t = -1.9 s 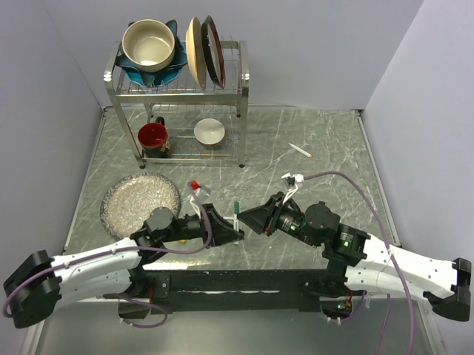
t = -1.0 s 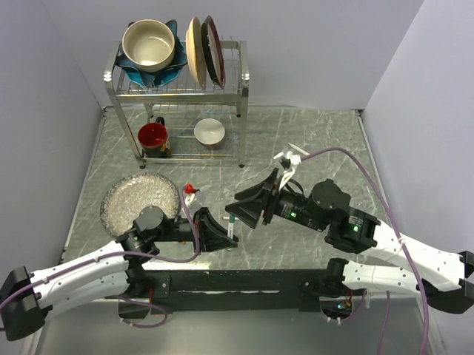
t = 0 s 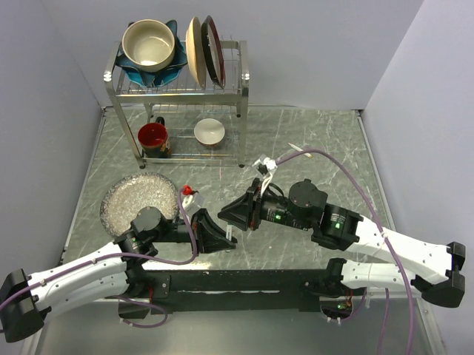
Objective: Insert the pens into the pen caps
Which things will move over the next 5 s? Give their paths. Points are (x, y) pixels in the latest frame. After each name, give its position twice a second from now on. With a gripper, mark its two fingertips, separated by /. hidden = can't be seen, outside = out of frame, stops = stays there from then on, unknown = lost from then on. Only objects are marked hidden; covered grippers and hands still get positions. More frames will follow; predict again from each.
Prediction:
white pen with green cap: (230, 229) (231, 230) (233, 234) (233, 239) (227, 241) (220, 241) (221, 240) (227, 237) (222, 210) (217, 192) (214, 197)
robot's left gripper: (236, 243)/(236, 244) (237, 242)/(237, 243) (239, 244)/(239, 245) (236, 252)/(236, 253) (229, 255)/(229, 256) (226, 251)/(225, 252) (223, 252)/(223, 252) (222, 246)/(222, 247) (224, 212)/(224, 213) (218, 201)/(218, 202) (218, 207)/(218, 208)
robot's right gripper: (218, 214)/(221, 210) (221, 217)/(222, 216) (225, 220)/(226, 219) (224, 229)/(226, 228) (217, 232)/(218, 231) (208, 227)/(209, 225) (213, 228)/(215, 227) (220, 229)/(222, 228) (211, 243)/(218, 239) (221, 230)/(233, 223) (217, 200)/(231, 193)

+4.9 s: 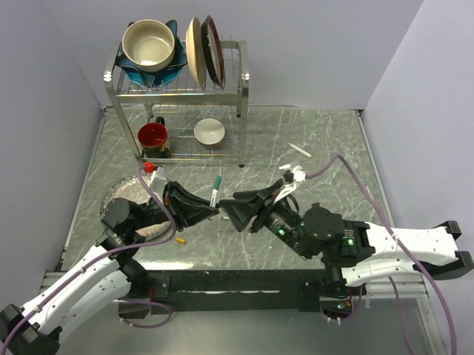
white pen with green cap: (215, 196) (212, 202) (212, 207) (213, 214) (214, 212) (212, 216) (213, 217) (217, 218) (220, 221) stops
robot's left gripper: (218, 207)/(218, 208) (216, 214)/(216, 215) (216, 216)/(214, 227) (219, 226)/(217, 230) (218, 225)/(218, 226) (216, 228)/(216, 229) (218, 229)/(218, 229) (219, 229)/(219, 229) (225, 233)/(225, 233) (224, 235)/(224, 235) (220, 233)/(220, 234)
robot's right gripper: (220, 200)/(233, 193) (206, 198)/(213, 194) (208, 205)/(210, 204) (207, 212)/(208, 210) (205, 223)/(214, 207) (211, 202)/(223, 186) (201, 199)/(208, 191) (205, 198)/(207, 197) (211, 204)/(212, 203) (213, 206)/(214, 205) (214, 206)/(216, 205)

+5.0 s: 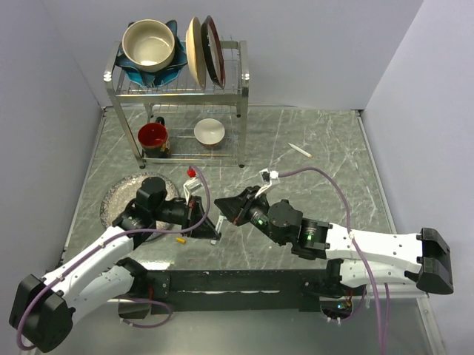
white pen with green cap: (219, 224) (217, 213) (211, 197) (209, 208) (214, 214) (222, 214) stops
robot's left gripper: (220, 233)/(220, 234) (220, 219)/(220, 220) (214, 199)/(215, 199) (211, 223)/(212, 223) (208, 224)/(214, 223) (193, 200)/(213, 198) (180, 199)/(201, 198) stops
robot's right gripper: (214, 205)/(216, 205) (211, 210)/(217, 209) (226, 220)/(238, 217) (248, 223)/(260, 221) (251, 224)/(264, 223) (250, 206)/(262, 212) (238, 212)/(245, 224) (233, 213)/(238, 224) (235, 213)/(239, 223) (237, 217)/(240, 224) (248, 220)/(248, 220)

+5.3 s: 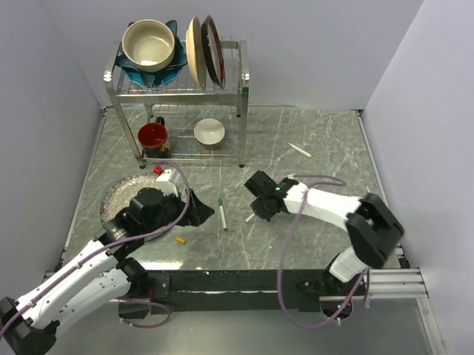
white pen with red tip: (253, 214) (247, 208) (241, 203) (234, 207) (223, 201) (211, 204) (203, 203) stops
red pen cap: hidden hidden hidden hidden hidden (363, 240) hidden (360, 231) (359, 230) (353, 225) (314, 209)
robot's left gripper: (195, 208)/(213, 210) (220, 211)/(233, 213) (236, 211)/(242, 213) (240, 215)/(241, 216) (228, 208)/(228, 208) (214, 210)/(214, 210) (206, 208)/(206, 209) stops
robot's right gripper: (258, 212)/(258, 212) (250, 202)/(250, 202) (241, 200)/(241, 200) (235, 204)/(240, 205) (311, 174)/(322, 188) (360, 217)/(367, 238) (362, 229)/(368, 249) (362, 225)/(367, 238) (359, 223)/(363, 231) (361, 226)/(362, 228) (317, 206)/(318, 208)

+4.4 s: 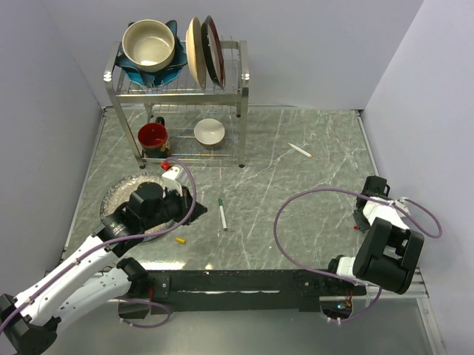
white pen with red tip: (201, 203) (204, 204) (215, 212) (235, 223) (242, 221) (241, 217) (240, 213) (239, 212) (239, 212) (240, 217) (239, 225)
red pen cap: (358, 227) (319, 211) (284, 199) (262, 195) (253, 196) (250, 194) (246, 192) (244, 192) (244, 194) (244, 200) (244, 209)
robot's left gripper: (205, 208)/(205, 208) (206, 206)/(207, 206) (220, 216)/(220, 217) (244, 236)/(244, 236) (250, 224)/(250, 224) (249, 221)/(249, 222) (247, 220)/(247, 220) (246, 220)/(246, 220) (246, 220)/(246, 220) (246, 224)/(246, 224) (245, 231)/(246, 231)
robot's right gripper: (362, 227)/(362, 228) (327, 208)/(329, 210) (279, 193)/(280, 193) (260, 189)/(261, 188) (253, 191)/(253, 191) (250, 189)/(250, 189) (246, 187)/(247, 186) (243, 187)/(243, 187) (244, 189)/(245, 189) (244, 198)/(244, 198) (241, 208)/(242, 208)

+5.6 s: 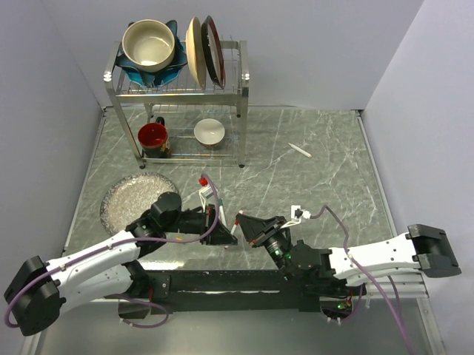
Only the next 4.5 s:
white pen with red tip: (233, 233) (228, 230) (231, 218) (251, 207) (243, 218) (238, 218) stops
red pen cap: (238, 218) (232, 215) (237, 202) (253, 193) hidden hidden (238, 205) stops
robot's left gripper: (237, 238)/(237, 239) (234, 236)/(234, 236) (226, 214)/(228, 221) (208, 208)/(223, 206) (184, 210)/(199, 197) (170, 206)/(189, 194) (161, 197)/(182, 190) (159, 197)/(180, 191) stops
robot's right gripper: (236, 219)/(237, 219) (228, 215)/(229, 215) (234, 202)/(236, 202) (253, 187)/(255, 187) (240, 209)/(242, 209) (238, 199)/(249, 198) (275, 152)/(290, 153) (289, 151)/(304, 149) (288, 149)/(302, 145) (297, 153)/(303, 151)

